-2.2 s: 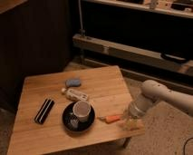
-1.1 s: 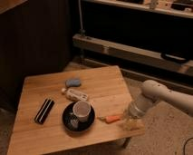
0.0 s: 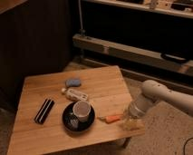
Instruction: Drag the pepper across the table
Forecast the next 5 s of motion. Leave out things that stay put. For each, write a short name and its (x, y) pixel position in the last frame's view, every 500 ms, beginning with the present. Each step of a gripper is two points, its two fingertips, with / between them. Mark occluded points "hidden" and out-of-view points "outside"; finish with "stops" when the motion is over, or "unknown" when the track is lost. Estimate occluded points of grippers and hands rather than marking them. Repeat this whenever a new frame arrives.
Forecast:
robot's right gripper: (123, 129)/(119, 116) (123, 129)/(119, 116) (123, 129)/(119, 116) (123, 128)/(120, 115) (120, 124)/(117, 111) (116, 121)/(113, 108) (115, 123)/(112, 110) (116, 123)/(113, 111) (117, 123)/(115, 111) (116, 124)/(113, 110) (116, 125)/(112, 111)

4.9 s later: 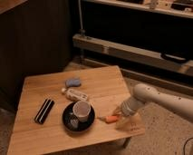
orange toy pepper: (112, 119) (112, 121) (112, 121) (111, 120) (109, 115) (107, 110) (106, 106) (104, 102) (103, 98) (103, 94) (100, 90)
robot's right gripper: (116, 125)/(112, 111) (115, 123)/(113, 114) (115, 124)/(113, 114) (115, 122)/(112, 113) (112, 116)/(109, 107) (109, 113)/(107, 105) (109, 109)/(106, 101) (106, 103)/(104, 96) (105, 100)/(102, 92) (105, 95)/(102, 88) (102, 91)/(100, 84)

